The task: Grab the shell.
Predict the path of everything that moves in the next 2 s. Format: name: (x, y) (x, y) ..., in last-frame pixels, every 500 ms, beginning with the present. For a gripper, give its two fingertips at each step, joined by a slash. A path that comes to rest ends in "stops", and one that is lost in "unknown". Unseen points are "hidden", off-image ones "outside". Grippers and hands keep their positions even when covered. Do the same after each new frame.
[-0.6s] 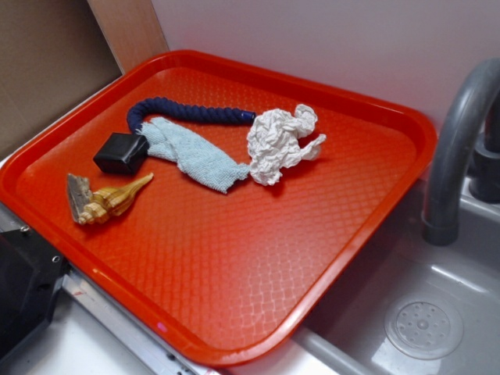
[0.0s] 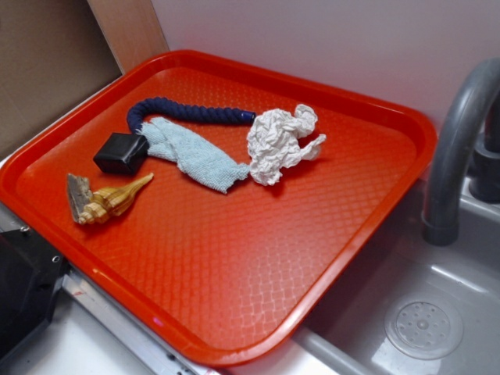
tan spiral seashell: (112, 201) (112, 201) (112, 201) (110, 199) (104, 193)
robot's right gripper: outside (33, 74)/(65, 98) (85, 149)/(107, 181) (123, 195)/(141, 230) (113, 179)/(127, 207)

